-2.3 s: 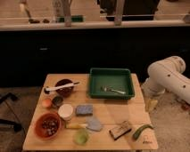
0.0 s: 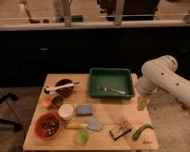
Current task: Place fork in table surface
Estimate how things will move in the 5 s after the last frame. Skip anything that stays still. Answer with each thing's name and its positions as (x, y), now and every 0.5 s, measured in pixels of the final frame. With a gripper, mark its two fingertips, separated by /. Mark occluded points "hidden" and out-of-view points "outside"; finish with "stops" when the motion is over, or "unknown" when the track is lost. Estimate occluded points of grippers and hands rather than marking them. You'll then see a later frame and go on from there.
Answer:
robot's right gripper: (139, 110)/(134, 89) (135, 110)/(129, 89) (129, 109)/(123, 89) (124, 108)/(118, 88) (121, 107)/(115, 87) (118, 105)/(112, 86) (116, 103)/(109, 85) (114, 102)/(108, 83) (112, 100)/(107, 82) (111, 99)/(106, 82) (111, 99)/(106, 82)

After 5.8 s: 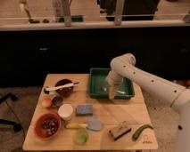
robot's right gripper: (110, 98)/(106, 82) (111, 97)/(107, 80) (109, 94)/(107, 78) (108, 92)/(106, 76) (106, 91)/(106, 75) (108, 93)/(108, 78) (111, 94)/(112, 80) (110, 97)/(111, 83) (110, 96)/(111, 86) (111, 91)/(111, 88) (111, 89)/(111, 87)

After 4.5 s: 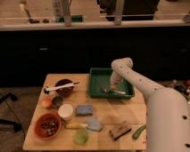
silver metal fork: (113, 91) (113, 91) (113, 91) (113, 92) (113, 93) (113, 93) (113, 92) (114, 92) (114, 90) (114, 89) (113, 87)
robot's right gripper: (111, 91)/(111, 88) (111, 89)/(111, 87) (111, 94)/(111, 85) (110, 97)/(110, 83) (110, 98)/(111, 84) (110, 98)/(110, 87) (110, 94)/(110, 90) (110, 92)/(110, 91) (110, 89)/(110, 88) (109, 88)/(109, 87) (110, 87)/(110, 86)

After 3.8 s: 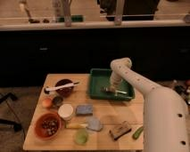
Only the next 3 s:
silver metal fork: (114, 91) (114, 89) (113, 88) (113, 87) (113, 88) (113, 89) (113, 90)
robot's right gripper: (111, 91)/(111, 90) (109, 89)/(109, 88) (109, 88)/(109, 87) (110, 88)/(110, 86) (111, 89)/(110, 87) (110, 89)/(110, 88) (110, 91)/(110, 89)

